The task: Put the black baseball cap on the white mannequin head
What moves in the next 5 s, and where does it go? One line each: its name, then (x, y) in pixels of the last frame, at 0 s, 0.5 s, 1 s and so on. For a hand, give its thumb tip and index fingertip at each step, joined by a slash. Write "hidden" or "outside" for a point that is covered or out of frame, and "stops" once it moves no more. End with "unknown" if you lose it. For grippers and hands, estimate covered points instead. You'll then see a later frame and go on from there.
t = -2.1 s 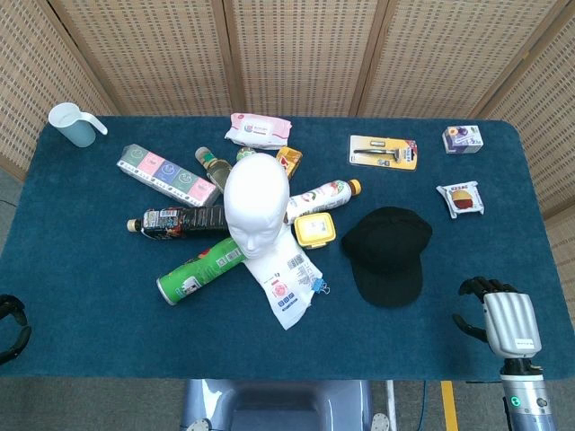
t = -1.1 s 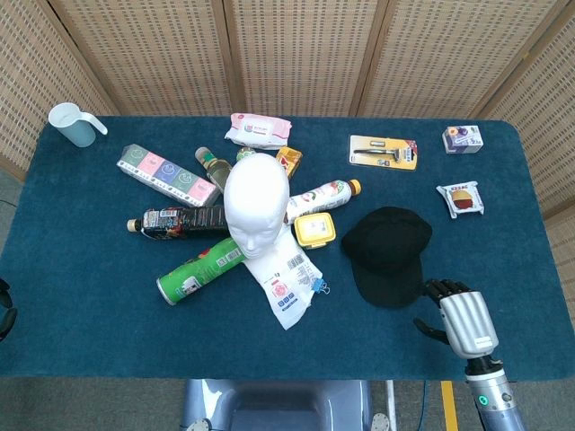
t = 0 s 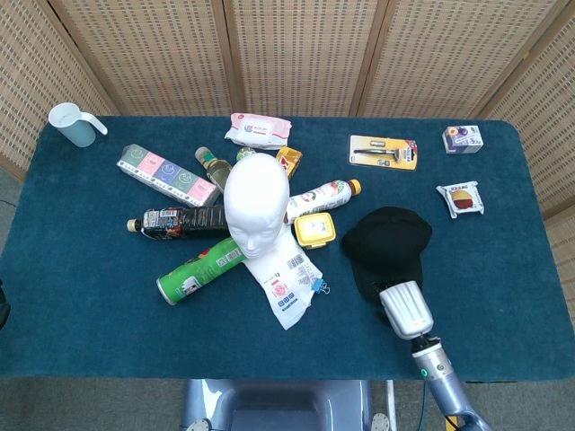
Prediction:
black baseball cap: (387, 254) (387, 254) (386, 251) (385, 246) (382, 233) (379, 217) (380, 214) (381, 211) (383, 205) (379, 195) (369, 176)
left hand: (8, 304)/(4, 301) (10, 306)/(5, 303) (11, 307)/(7, 303) (9, 308)/(4, 304) outside outside outside outside outside outside (2, 316)/(0, 312)
right hand: (377, 304)/(374, 286) (383, 299)/(378, 281) (388, 293)/(383, 275) (389, 283)/(384, 267) (388, 264)/(384, 247) (387, 242)/(384, 223) (388, 237)/(384, 221) (393, 233)/(390, 219) (399, 228)/(397, 214) (402, 221)/(401, 208) (399, 212)/(398, 199)

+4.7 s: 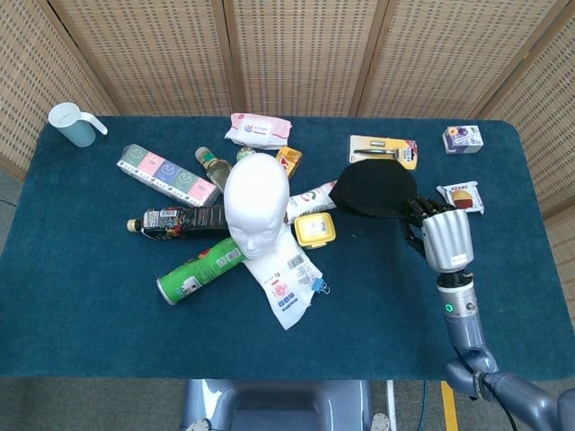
black baseball cap: (375, 190) (365, 166) (327, 153) (317, 132) (298, 128) (270, 141) (260, 166) (258, 187) (256, 198) (253, 204) (253, 206)
left hand: outside (2, 316)/(0, 312) (4, 316)/(0, 312) (4, 317)/(1, 313) (4, 321)/(0, 317) outside outside outside (1, 328)/(0, 324) outside outside
right hand: (402, 218)/(402, 206) (397, 207)/(396, 194) (363, 189)/(362, 177) (350, 165)/(349, 154) (329, 163)/(329, 150) (297, 180)/(295, 165) (283, 207)/(278, 191) (271, 230)/(266, 214) (262, 241)/(257, 225) (255, 248)/(250, 233) (250, 250)/(244, 234)

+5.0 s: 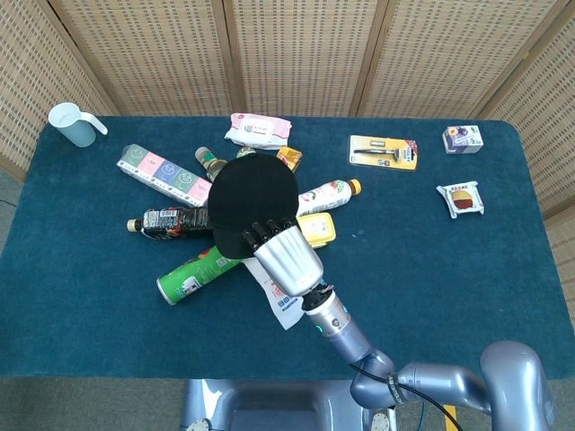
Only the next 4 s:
left hand: outside outside outside (1, 330)/(0, 326) (4, 328)/(1, 323) (7, 325)/(2, 321) (9, 324)/(5, 320) (17, 322)/(12, 319) (26, 321)/(22, 317)
right hand: (250, 250)/(244, 234) (243, 251)/(236, 236) (245, 249)/(232, 229) (258, 250)/(247, 232) (277, 251)/(258, 225) (319, 257)/(296, 216) (379, 258)/(367, 233) (436, 266)/(435, 257) (466, 278)/(466, 271)

